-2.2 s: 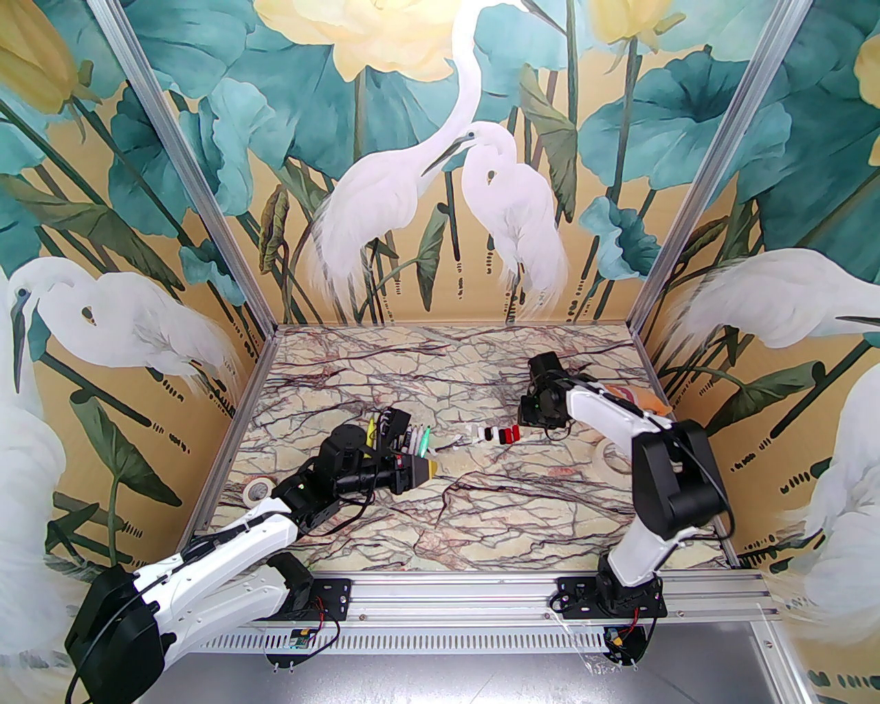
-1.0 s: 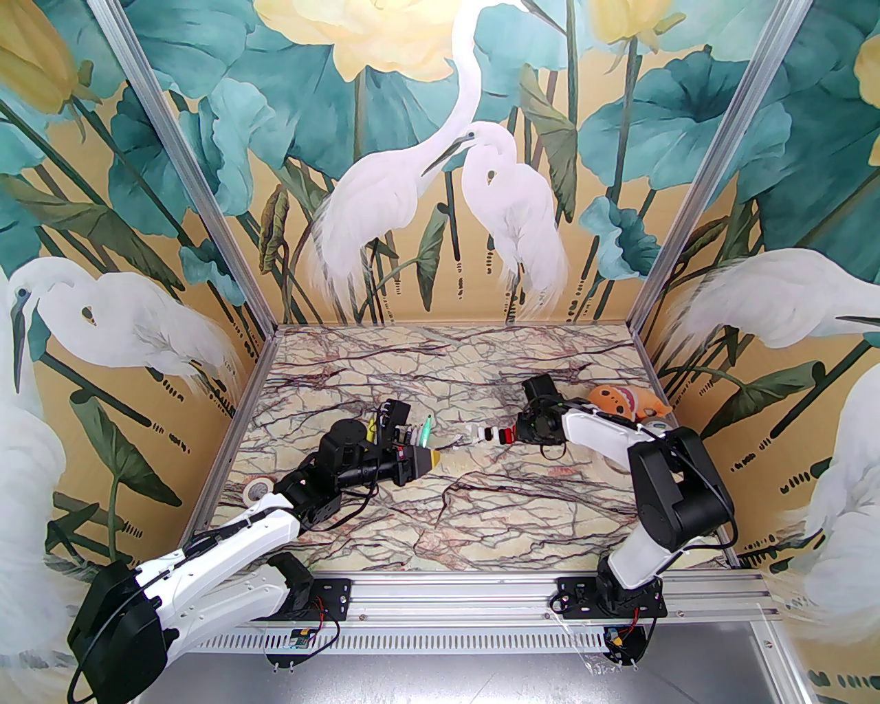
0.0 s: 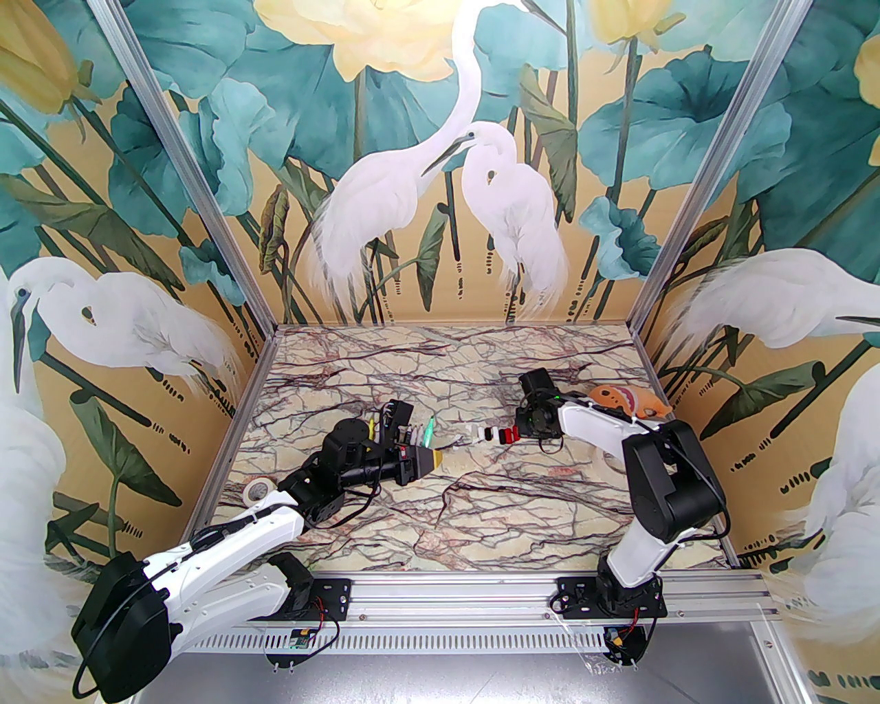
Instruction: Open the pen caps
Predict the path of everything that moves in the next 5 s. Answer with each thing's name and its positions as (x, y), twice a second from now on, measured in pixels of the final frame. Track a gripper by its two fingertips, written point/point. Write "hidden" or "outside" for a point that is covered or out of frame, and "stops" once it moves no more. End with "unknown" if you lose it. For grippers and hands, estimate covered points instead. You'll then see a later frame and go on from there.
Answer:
right gripper: (517, 432)/(517, 428) (518, 433)/(522, 430) (520, 434)/(527, 431) (521, 434)/(530, 432) (517, 426)/(524, 421) (512, 433)/(514, 424) (517, 456)/(519, 446) (520, 466)/(521, 456) stops

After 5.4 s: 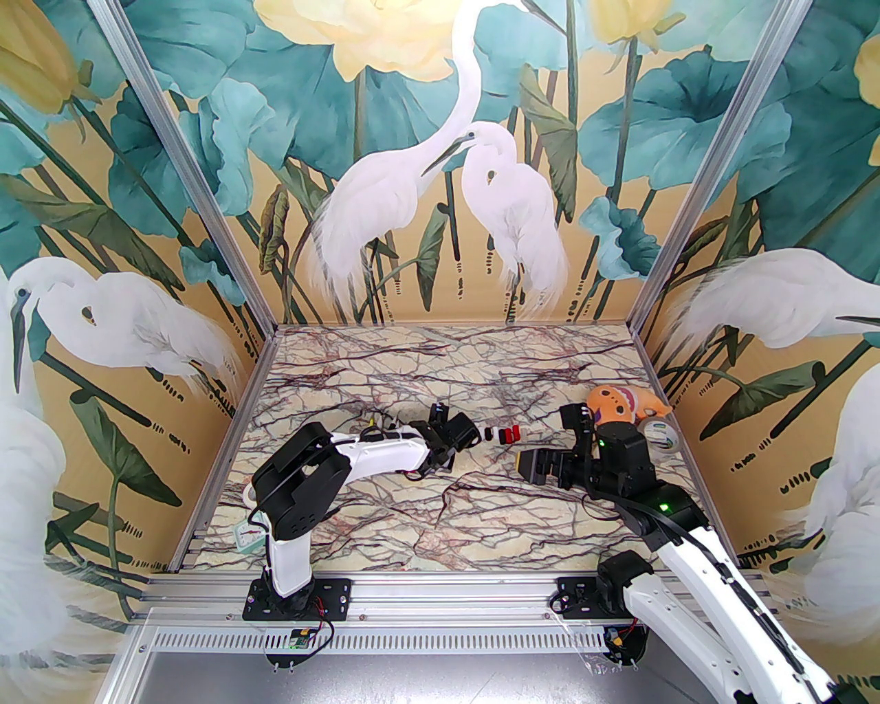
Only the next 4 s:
left gripper: (443, 465)/(443, 461) (448, 461)/(436, 457) (437, 426)/(433, 417) (369, 420)/(363, 410) (354, 418)/(349, 409) (351, 414)/(347, 404) stops
right gripper: (516, 466)/(517, 456) (516, 466)/(517, 456) (520, 463)/(521, 454) (534, 439)/(538, 429) (541, 429)/(545, 419) (550, 419)/(554, 409) (555, 416)/(559, 406) stops

